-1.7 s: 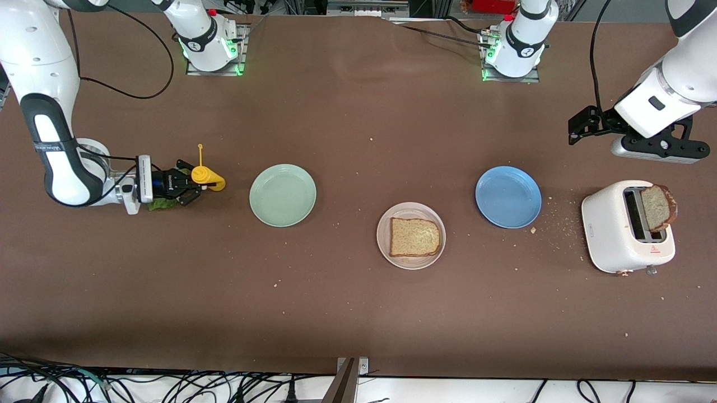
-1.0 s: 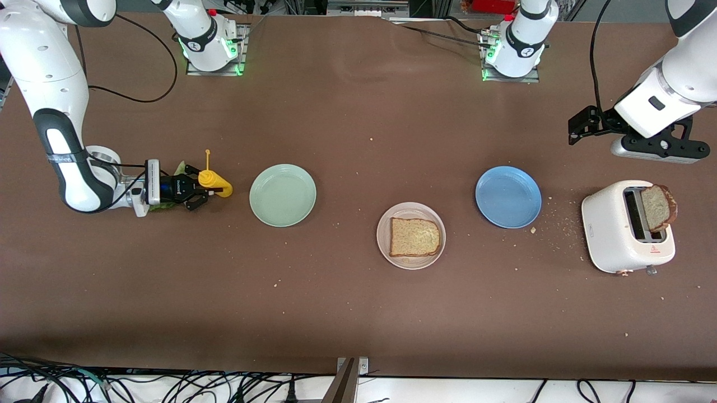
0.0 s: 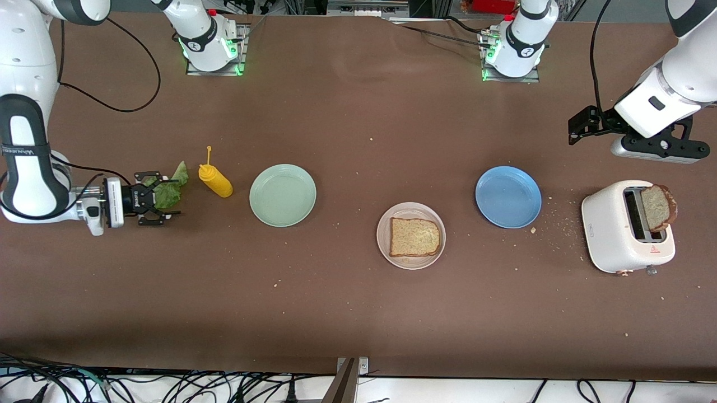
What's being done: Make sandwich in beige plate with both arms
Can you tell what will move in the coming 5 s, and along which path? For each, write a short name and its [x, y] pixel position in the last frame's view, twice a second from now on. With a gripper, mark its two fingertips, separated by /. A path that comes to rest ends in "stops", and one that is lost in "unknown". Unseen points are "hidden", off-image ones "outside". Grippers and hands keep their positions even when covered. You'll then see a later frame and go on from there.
green lettuce leaf: [165, 189] [165, 189] [165, 189] [165, 189] [165, 189] [165, 189] [165, 189] [163, 188] [142, 188] [161, 203] [225, 221]
robot's right gripper: [182, 210]/[179, 181] [130, 200]/[134, 170] [82, 186]/[105, 163] [97, 188]/[130, 181] [140, 190]/[170, 187] [157, 183]/[185, 182] [163, 185]/[185, 184] [170, 185]/[175, 185] [150, 186]/[152, 186] [141, 195]/[144, 194] [236, 210]/[238, 209]

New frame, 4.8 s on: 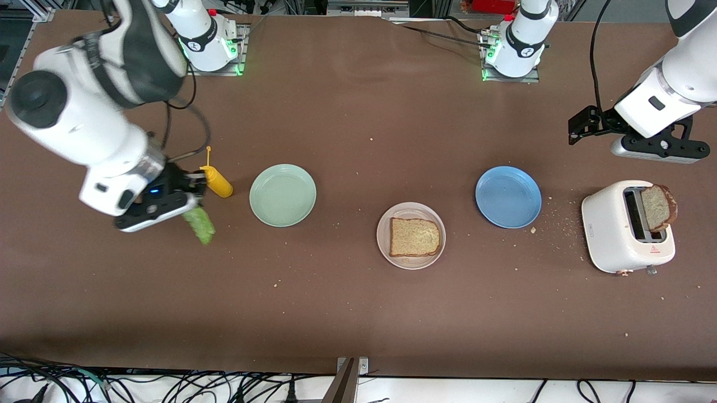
green lettuce leaf: [197, 221] [278, 223] [358, 226] [410, 230] [409, 238] stops
robot's right gripper: [194, 204]/[197, 203] [309, 218]/[312, 216] [396, 208]/[398, 206] [400, 222]/[402, 221] [400, 236]/[401, 234] [402, 239]/[413, 224] [407, 220]/[430, 200] [352, 198]/[388, 182] [219, 193]/[262, 187] [112, 206]/[153, 203] [94, 200]/[135, 199]

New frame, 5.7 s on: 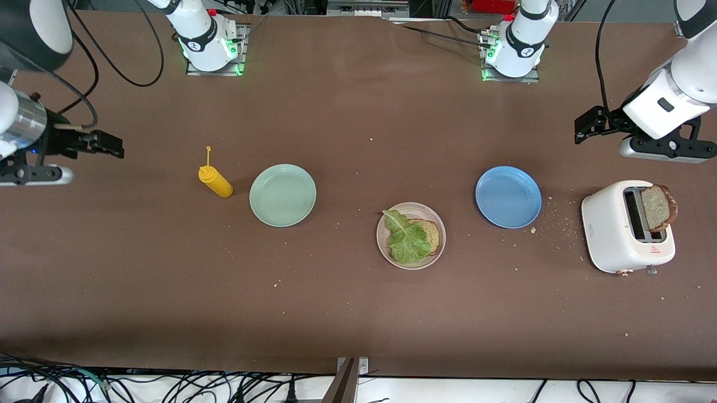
brown-crusted bread slice: [656, 208] [656, 208] [656, 208] [656, 208] [656, 208] [656, 208] [656, 208] [656, 208] [656, 208] [659, 205] [658, 188]
robot's left gripper: [578, 139]/[622, 144] [586, 141]/[630, 144] [588, 142]/[632, 145] [612, 158]/[657, 158] [620, 165]/[666, 164] [635, 165]/[680, 162] [671, 193]/[714, 189] [657, 208]/[693, 205] [647, 209]/[675, 207] [658, 203]/[662, 203] [675, 180]/[680, 180]
robot's right gripper: [77, 153]/[120, 153] [60, 143]/[103, 144] [62, 145]/[104, 146] [68, 150]/[110, 150] [71, 152]/[113, 152] [73, 153]/[115, 153] [73, 154]/[115, 154] [74, 154]/[116, 154] [75, 155]/[117, 155] stops

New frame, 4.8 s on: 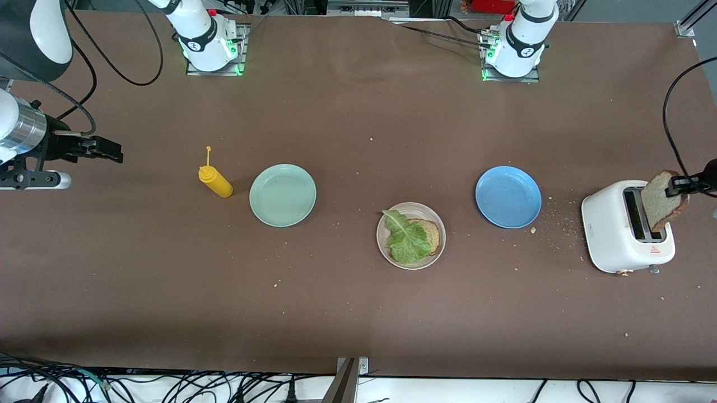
brown-crusted bread slice: [662, 200] [637, 182] [547, 185] [471, 192] [447, 204] [423, 215] [410, 222] stops
robot's left gripper: [666, 193]/[671, 193] [652, 172]/[657, 173] [552, 178]/[556, 178] [469, 193]/[471, 193] [413, 209]/[414, 210] [417, 215]/[418, 215] [424, 222]/[433, 230] [443, 222]/[452, 235] [463, 207]/[479, 223] [497, 187]/[527, 202] [550, 171]/[590, 182]

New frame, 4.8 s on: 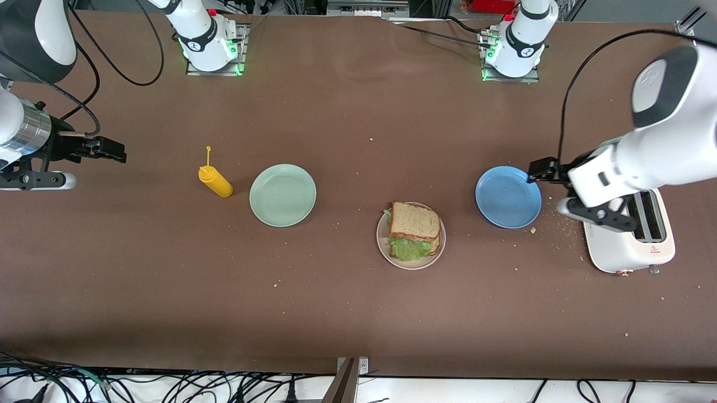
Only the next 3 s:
robot's left gripper: [532, 178]/[569, 190] [557, 143]/[601, 151] [571, 135]/[615, 140] stops

